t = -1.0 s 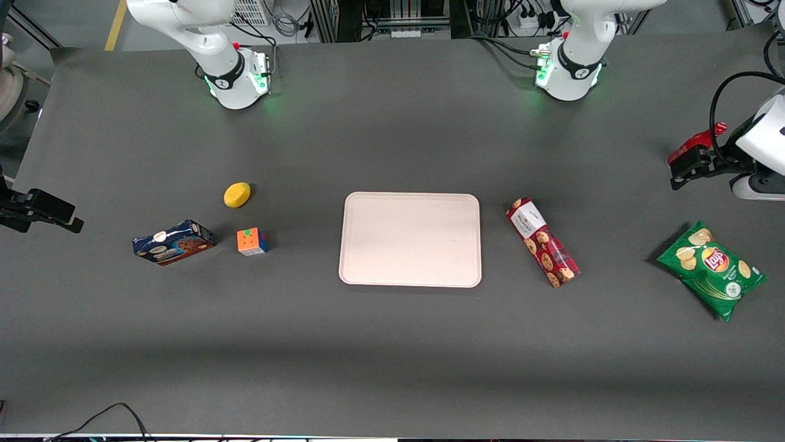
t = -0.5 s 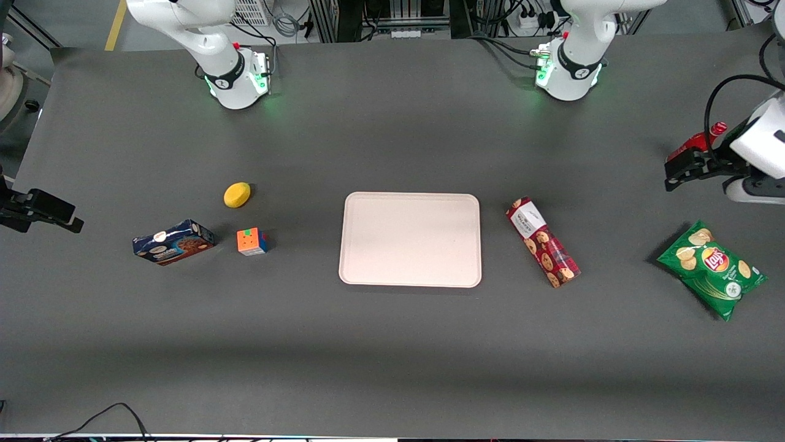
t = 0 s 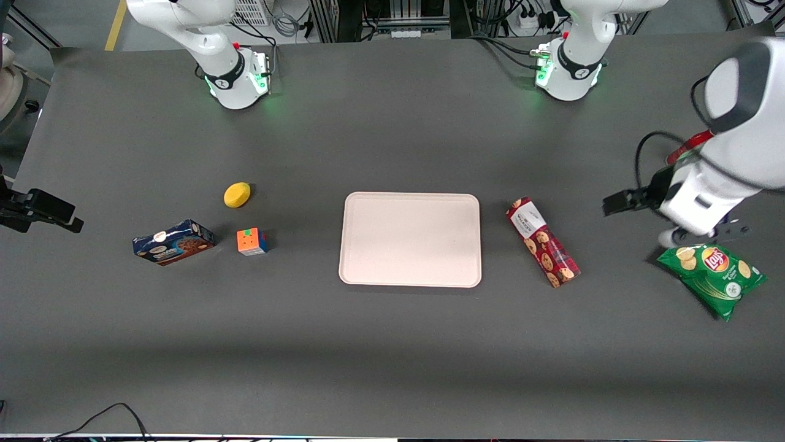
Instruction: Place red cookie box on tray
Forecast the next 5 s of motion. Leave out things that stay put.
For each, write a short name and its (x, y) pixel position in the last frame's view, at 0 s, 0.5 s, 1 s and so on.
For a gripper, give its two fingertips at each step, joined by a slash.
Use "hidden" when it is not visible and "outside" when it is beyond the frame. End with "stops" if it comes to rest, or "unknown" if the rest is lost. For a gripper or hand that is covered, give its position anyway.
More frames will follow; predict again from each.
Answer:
red cookie box: (543, 243) (543, 243) (543, 243) (543, 243) (539, 245) (532, 248) (478, 238) (455, 243) stops
gripper: (607, 211)/(649, 205) (560, 237)/(594, 224) (546, 242)/(574, 228) (529, 242)/(554, 227) (535, 240)/(542, 236) (539, 245)/(542, 243) (473, 232)/(477, 232) (455, 237)/(458, 237) (454, 238)/(457, 239) (456, 237)/(459, 238) (458, 235)/(463, 235)

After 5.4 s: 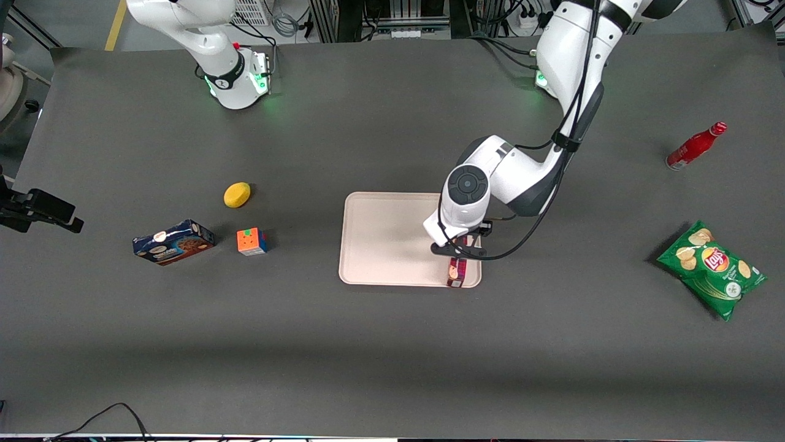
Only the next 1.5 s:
gripper: (450, 233)/(473, 235) (464, 252)/(501, 253) (538, 263)/(582, 261) (635, 218)/(687, 216)

